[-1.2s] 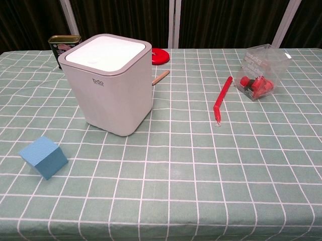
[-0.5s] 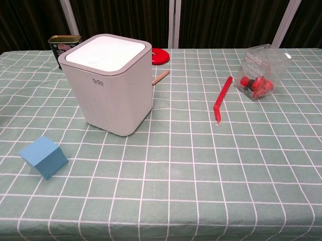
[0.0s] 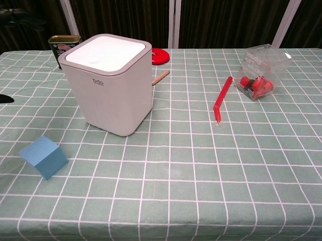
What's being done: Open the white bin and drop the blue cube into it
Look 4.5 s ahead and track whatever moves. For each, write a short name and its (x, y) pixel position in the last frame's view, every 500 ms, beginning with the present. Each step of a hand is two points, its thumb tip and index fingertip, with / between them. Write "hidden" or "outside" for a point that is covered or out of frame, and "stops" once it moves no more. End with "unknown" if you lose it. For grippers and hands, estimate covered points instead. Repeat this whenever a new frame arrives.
blue cube: (44, 158) (44, 158) (44, 158) (44, 158) (44, 158) (43, 158) (42, 159) (2, 79) (46, 12) (90, 42)
white bin lid: (105, 53) (105, 53) (110, 46) (122, 25) stops
five-fingered robot hand: (14, 100)/(45, 24) (48, 116)/(90, 45) (41, 115)/(79, 43) (5, 125)/(38, 54) (11, 179)/(50, 125) (31, 189)/(68, 145) (38, 173)/(59, 147) outside (52, 8)/(65, 0) (76, 43)/(66, 17)

